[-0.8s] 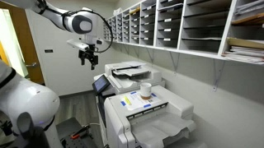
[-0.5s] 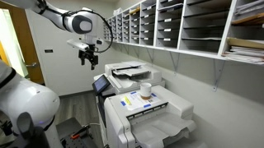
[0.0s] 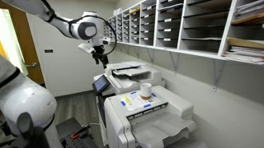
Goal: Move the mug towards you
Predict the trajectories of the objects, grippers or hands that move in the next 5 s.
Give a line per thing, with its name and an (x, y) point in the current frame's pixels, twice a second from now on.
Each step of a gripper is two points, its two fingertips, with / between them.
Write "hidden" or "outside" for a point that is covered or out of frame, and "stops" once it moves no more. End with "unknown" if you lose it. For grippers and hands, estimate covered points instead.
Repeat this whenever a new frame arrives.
white mug with brown base: (146, 91) (146, 91) (146, 91) (146, 91) (146, 91) (146, 91) (143, 91) (139, 91) (131, 89) (123, 89) (121, 90)
gripper: (106, 68)/(99, 64) (133, 69)/(127, 66) (137, 78)/(134, 74) (142, 81)/(140, 77) (144, 85)/(143, 80) (144, 87)/(143, 84) (145, 86)/(145, 85) (142, 85)/(142, 85) (132, 82)/(133, 82) (123, 83)/(123, 82) (123, 84)/(123, 84)

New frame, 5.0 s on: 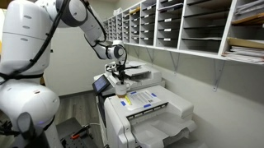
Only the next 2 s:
white mug with brown base: (121, 90) (119, 89) (118, 90) (122, 93) (122, 95)

